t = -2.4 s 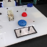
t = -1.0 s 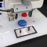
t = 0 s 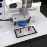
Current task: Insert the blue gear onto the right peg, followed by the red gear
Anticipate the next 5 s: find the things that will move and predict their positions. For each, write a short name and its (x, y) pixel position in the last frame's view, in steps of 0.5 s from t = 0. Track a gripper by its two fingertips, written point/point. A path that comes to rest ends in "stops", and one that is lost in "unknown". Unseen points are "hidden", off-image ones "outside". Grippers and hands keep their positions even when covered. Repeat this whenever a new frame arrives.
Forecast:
blue gear: (22, 23) (22, 23) (23, 22) (24, 22) (29, 22) (32, 23) (33, 25) (33, 25) (33, 25) (32, 26) (31, 26)
gripper: (11, 26)/(24, 25) (13, 26)/(22, 25) (14, 25)/(23, 24) (15, 24)/(25, 23) (20, 23)/(30, 22) (25, 25)/(35, 24) (25, 28)/(35, 27) (25, 29)/(35, 28) (24, 27)/(35, 26) (22, 28)/(33, 27) (22, 29)/(32, 28)

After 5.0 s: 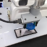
blue gear: (31, 26) (30, 26) (30, 25) (30, 25) (30, 25) (31, 25) (30, 27) (30, 30) (29, 30) stops
gripper: (22, 29)/(32, 28) (22, 26)/(33, 24) (21, 26)/(32, 25) (20, 28)/(31, 27) (21, 29)/(31, 27) (21, 28)/(32, 26) (21, 30)/(31, 29) (21, 34)/(31, 33) (20, 33)/(34, 30) (21, 23)/(36, 22) (19, 18)/(33, 16)

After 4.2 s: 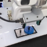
red gear: hidden hidden (24, 15) (24, 15) (24, 15) (24, 15) (24, 15) (24, 15) (25, 15) (27, 13) (29, 12)
gripper: (21, 29)/(35, 27) (20, 20)/(35, 19) (18, 16)/(32, 15) (16, 14)/(29, 13) (16, 14)/(28, 13) (15, 15)/(26, 14) (15, 17)/(25, 16) (16, 17)/(25, 16) (20, 17)/(25, 16) (22, 15)/(27, 14) (24, 14)/(29, 13)

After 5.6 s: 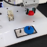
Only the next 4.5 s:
red gear: (31, 13) (31, 15) (32, 17) (33, 20) (31, 24) (30, 26) (30, 24) (30, 25) (30, 27) (29, 28)
gripper: (26, 14)/(31, 14) (25, 16)/(32, 16) (26, 19)/(32, 18) (27, 22)/(34, 21) (24, 27)/(31, 26) (23, 29)/(30, 28) (23, 25)/(30, 25) (22, 28)/(30, 27) (22, 30)/(29, 29) (22, 31)/(29, 30)

